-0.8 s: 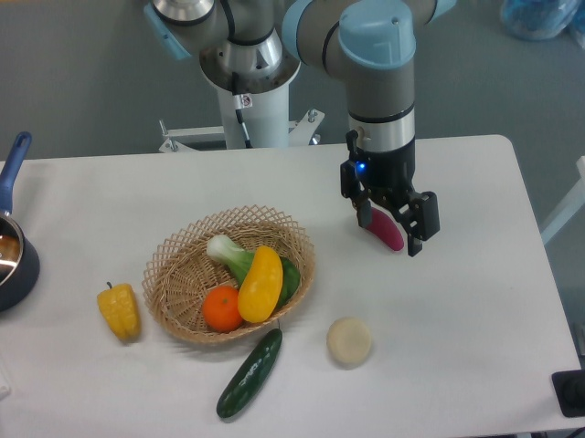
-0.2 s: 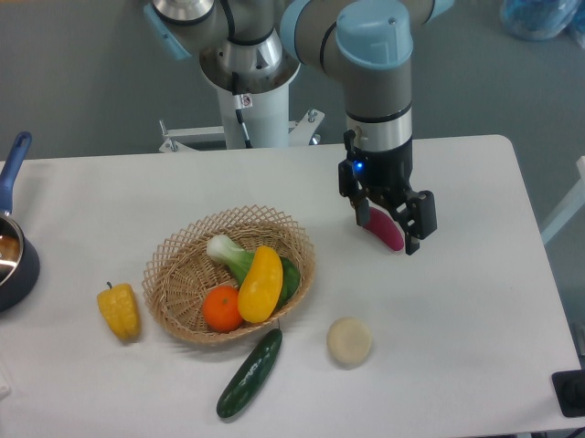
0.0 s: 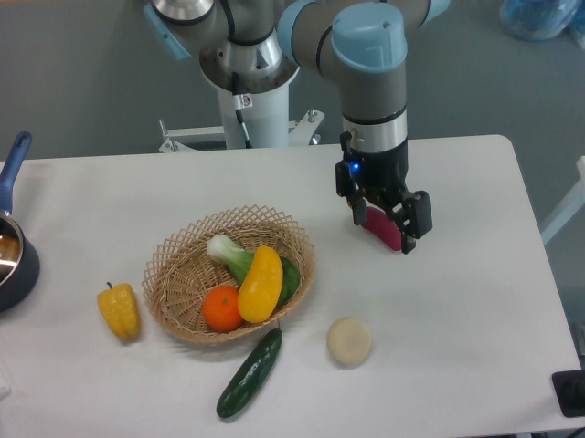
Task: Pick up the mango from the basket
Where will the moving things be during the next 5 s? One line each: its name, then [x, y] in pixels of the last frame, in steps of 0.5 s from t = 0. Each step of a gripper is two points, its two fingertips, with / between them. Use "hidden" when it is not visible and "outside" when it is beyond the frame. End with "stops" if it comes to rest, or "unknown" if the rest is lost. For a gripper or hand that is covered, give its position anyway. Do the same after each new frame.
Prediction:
yellow mango: [261, 284] [261, 284] [261, 284] [261, 284] [261, 284] [261, 284] [261, 284] [261, 284] [261, 284] [261, 284] [269, 294]
gripper: [406, 249]/[361, 222] [402, 251]/[356, 226] [365, 268]/[314, 250] [324, 273]/[271, 262] [306, 271]/[256, 259] [294, 271]/[244, 258] [290, 272]/[241, 259] [288, 277]/[240, 264] [286, 282]/[238, 268] [286, 284]/[241, 271] [276, 284]/[251, 277]

